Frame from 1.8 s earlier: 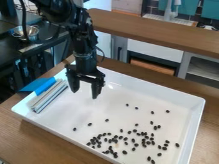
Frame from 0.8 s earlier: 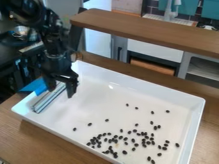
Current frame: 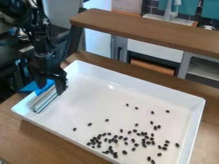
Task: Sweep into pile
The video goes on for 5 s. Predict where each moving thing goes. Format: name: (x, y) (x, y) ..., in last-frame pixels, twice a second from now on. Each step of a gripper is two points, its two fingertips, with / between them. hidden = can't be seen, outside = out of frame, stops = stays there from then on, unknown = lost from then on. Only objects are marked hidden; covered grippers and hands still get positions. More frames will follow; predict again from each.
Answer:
silver aluminium bar: (49, 96) (49, 96) (49, 96) (52, 101) (60, 109) (72, 116) (84, 122) (100, 132) (116, 142) (133, 150) (149, 158)
black beans: (128, 138) (128, 138) (128, 138) (128, 138) (128, 138) (129, 138) (132, 138) (134, 141) (141, 145) (152, 150) (164, 151)
black robot gripper: (41, 88)/(59, 95) (41, 89)/(59, 97) (42, 92)/(58, 99) (44, 99)/(56, 104) (52, 107)/(62, 112) (65, 114)/(75, 119) (77, 120)/(87, 125) (93, 129)/(104, 135) (110, 139)/(121, 145) (126, 147)/(139, 154) (141, 157)/(155, 161)

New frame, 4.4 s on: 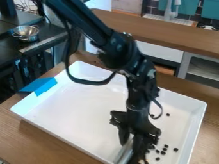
silver aluminium bar: (130, 149) (146, 156) (146, 150) (121, 123) (95, 97) (98, 103) (106, 110) (121, 116) (132, 119) (137, 119) (146, 122)
black beans: (150, 149) (162, 151) (169, 151) (168, 151) (168, 151) (168, 151) (168, 151) (168, 151) (169, 151) stops
black robot gripper: (123, 145)/(135, 152) (138, 155)/(152, 160) (137, 150)/(151, 153) (112, 123)/(125, 125) (87, 96)/(98, 97) (91, 103)/(102, 105) (100, 110)/(111, 112) (116, 116)/(127, 118) (126, 117)/(138, 120) (130, 117)/(142, 120) (140, 118)/(151, 124)

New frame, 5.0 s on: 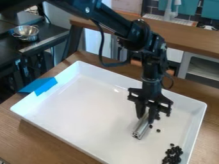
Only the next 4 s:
silver aluminium bar: (146, 122) (150, 123) (154, 125) (161, 131) (170, 140) (158, 135) (118, 103) (72, 92) (56, 91)
black beans: (170, 150) (171, 151) (171, 151) (173, 152) (175, 153) stops
black robot gripper: (140, 118)/(151, 124) (144, 120)/(155, 126) (148, 122)/(159, 128) (154, 127)/(165, 134) (164, 136)/(176, 142) (151, 131)/(162, 137) (109, 101)/(119, 104) (64, 91)/(73, 94) (48, 90)/(57, 93)

